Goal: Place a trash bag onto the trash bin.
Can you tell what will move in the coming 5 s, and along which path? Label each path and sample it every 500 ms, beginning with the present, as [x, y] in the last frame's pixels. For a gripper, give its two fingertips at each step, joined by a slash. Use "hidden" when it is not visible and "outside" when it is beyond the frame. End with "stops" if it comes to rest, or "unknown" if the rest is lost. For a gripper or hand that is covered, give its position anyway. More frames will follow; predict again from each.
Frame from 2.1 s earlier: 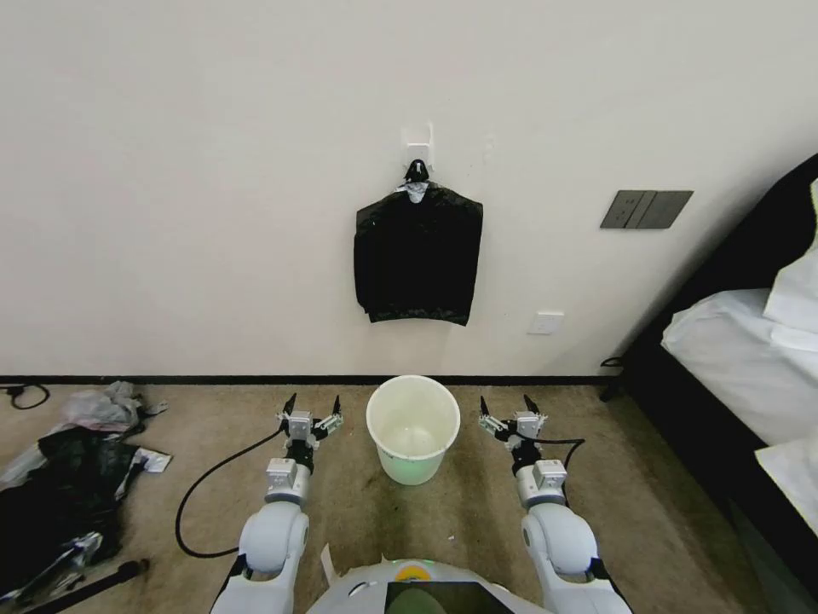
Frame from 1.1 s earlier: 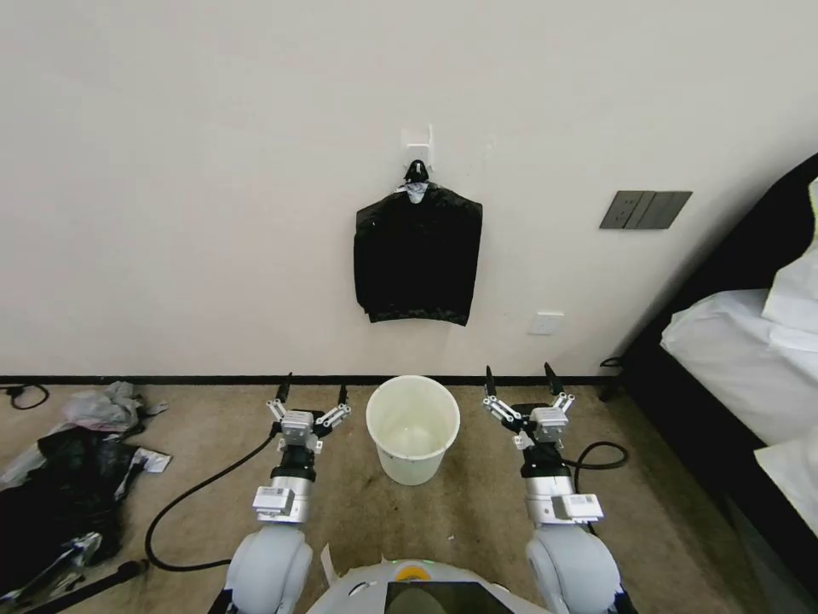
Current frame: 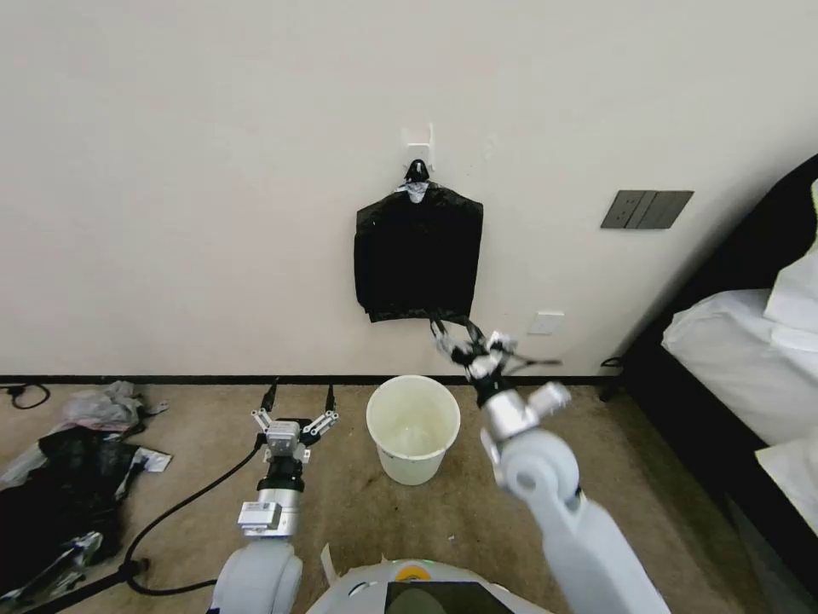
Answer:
robot's right gripper: [467, 322]/[433, 316] [433, 249]/[412, 224] [433, 203]/[419, 166] [421, 200]/[404, 165] [419, 198]/[403, 163] [418, 191]/[404, 157] [414, 183]/[406, 161] [413, 178]/[412, 176] [412, 185]/[411, 185] [403, 231]/[403, 231] [394, 269]/[394, 269]

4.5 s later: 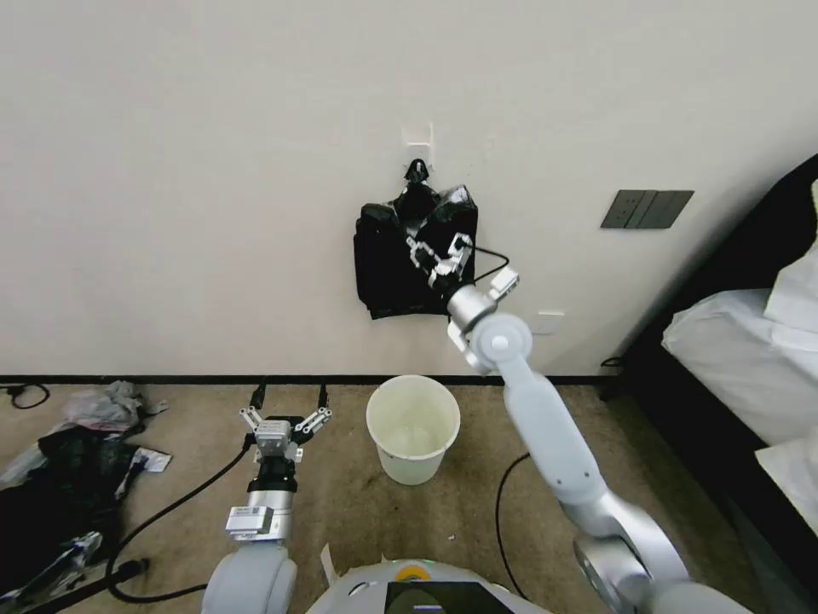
robot's left gripper: [267, 378]/[324, 379] [269, 377]/[326, 378] [269, 370]/[327, 373] [268, 357]/[329, 362] [289, 331]/[347, 342] [336, 254]/[388, 278] [380, 235]/[425, 265] [383, 241]/[411, 259] [393, 246]/[397, 249] [398, 242]/[398, 243] [400, 242]/[401, 242]
robot's right gripper: [403, 231]/[403, 231] [394, 269]/[394, 269] [399, 304]/[398, 304] [401, 331]/[401, 331] [405, 327]/[405, 327] [407, 326]/[407, 326] [413, 321]/[413, 321] [413, 320]/[413, 320] [416, 319]/[416, 319] [444, 324]/[431, 327] [511, 267]/[464, 279]

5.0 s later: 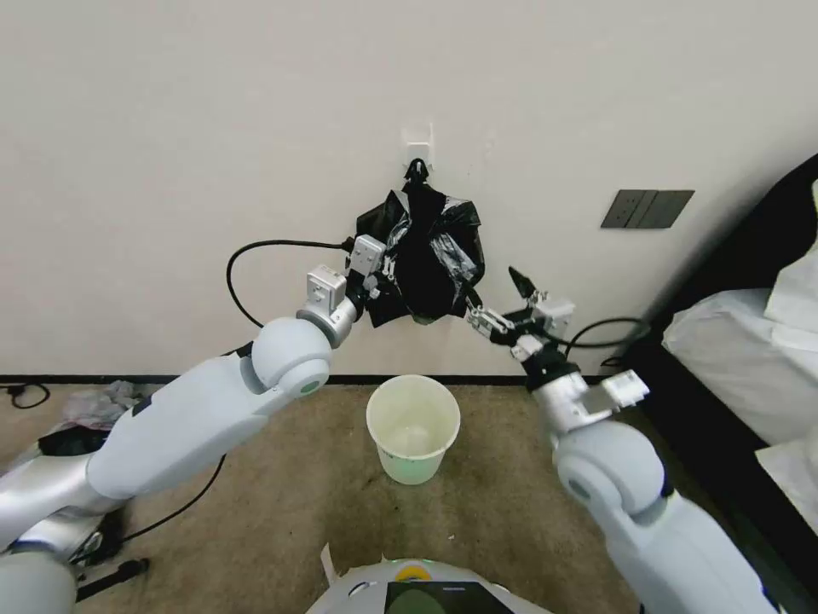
black trash bag: [419, 257] [421, 257] [419, 256] [417, 258] [414, 270] [412, 297] [409, 347] [420, 354] [422, 367] [420, 384] [419, 401]
robot's left gripper: [400, 242]/[401, 242] [406, 242]/[406, 242] [406, 237]/[406, 237] [403, 238]/[403, 238] [389, 246]/[389, 247] [374, 282]/[374, 282] [385, 296]/[386, 296] [407, 289]/[407, 289] [398, 322]/[398, 323] [385, 371]/[386, 372] [378, 394]/[378, 394]
robot's right gripper: [511, 267]/[464, 279] [463, 240]/[414, 271] [463, 238]/[432, 263] [459, 258]/[453, 263] [457, 265]/[457, 265] [451, 299]/[451, 299] [456, 325]/[455, 325] [471, 306]/[470, 306] [466, 338]/[466, 338] [463, 374]/[463, 374] [454, 418]/[454, 418]

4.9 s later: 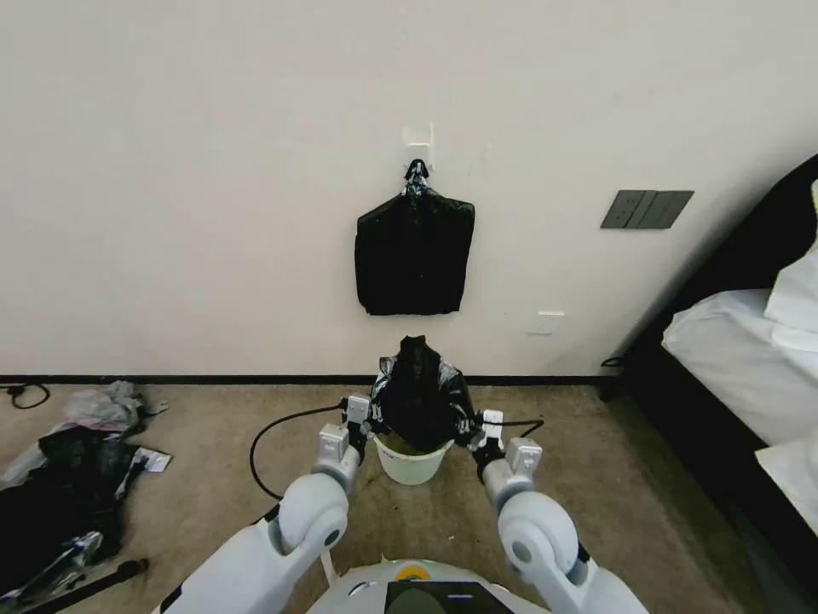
black trash bag: [419, 398] [418, 412] [417, 426] [417, 433] [417, 435] stops
robot's left gripper: [380, 391]/[380, 391] [373, 401]/[373, 401] [361, 431]/[361, 431] [360, 437]/[360, 437] [360, 439]/[360, 439] [357, 432]/[357, 432] [346, 444]/[358, 447] [327, 448]/[361, 456] [336, 441]/[375, 459] [308, 411]/[353, 418] [287, 424]/[337, 428]
robot's right gripper: [458, 411]/[458, 411] [463, 418]/[463, 418] [461, 443]/[461, 443] [458, 450]/[458, 450] [458, 451]/[458, 451] [459, 446]/[459, 446] [471, 458]/[457, 454] [484, 469]/[449, 463] [497, 463]/[455, 458] [485, 390]/[445, 395] [450, 364]/[425, 383]

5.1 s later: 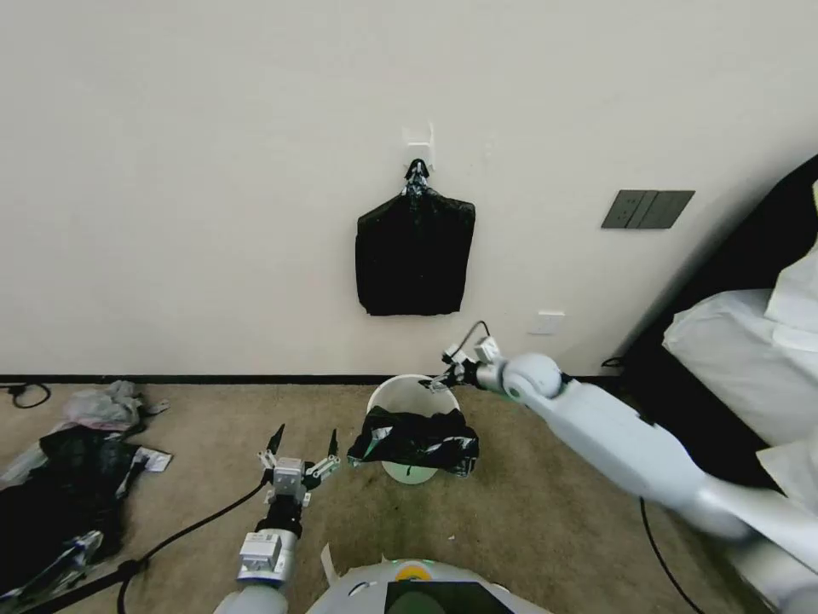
pale green trash bin: [413, 429] [413, 429] [413, 429] [409, 424] [412, 422] [426, 419] [433, 421] [438, 425] [434, 440] stops
robot's left gripper: [285, 426]/[335, 430] [279, 435]/[330, 439] [276, 431]/[329, 434] [273, 429]/[326, 432] [273, 428]/[326, 430] [276, 421]/[327, 423] [282, 414]/[333, 418] stops
robot's right gripper: [443, 361]/[420, 381] [440, 366]/[423, 389] [431, 376]/[421, 388] [425, 385]/[424, 387] [433, 386]/[432, 387] [461, 392]/[460, 392] [480, 398]/[479, 397] [477, 418]/[476, 417] [474, 434]/[473, 434] [489, 432]/[473, 426] [453, 409]/[415, 421]

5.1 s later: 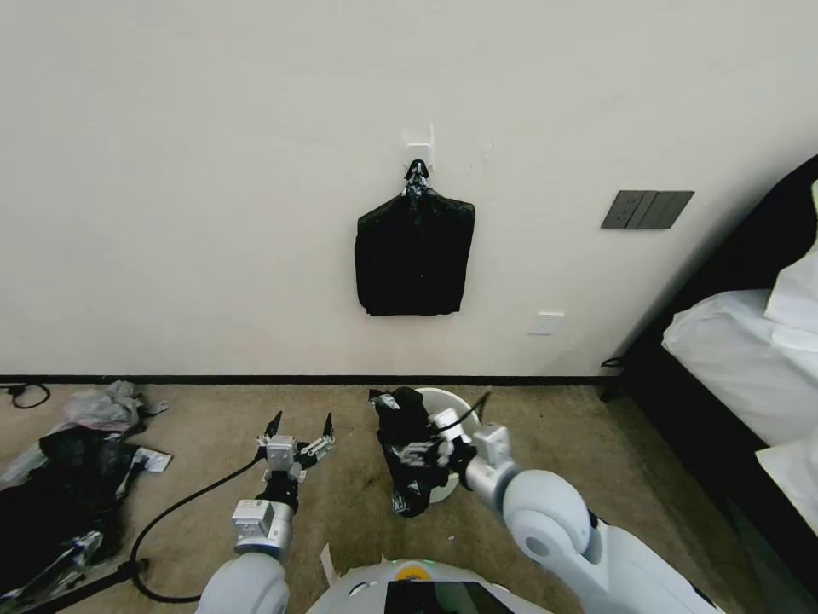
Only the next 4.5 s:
robot's left gripper: [282, 413]/[330, 414] [283, 412]/[331, 412] [285, 411]/[333, 411] [293, 417]/[340, 419] [325, 433]/[369, 438] [357, 440]/[398, 445] [369, 429]/[407, 428] [374, 436]/[411, 432] [387, 437]/[407, 434] [392, 435]/[394, 435]
robot's right gripper: [437, 413]/[400, 431] [407, 432]/[377, 452] [401, 435]/[390, 443] [401, 431]/[401, 431] [410, 422]/[409, 423] [411, 425]/[411, 425] stops

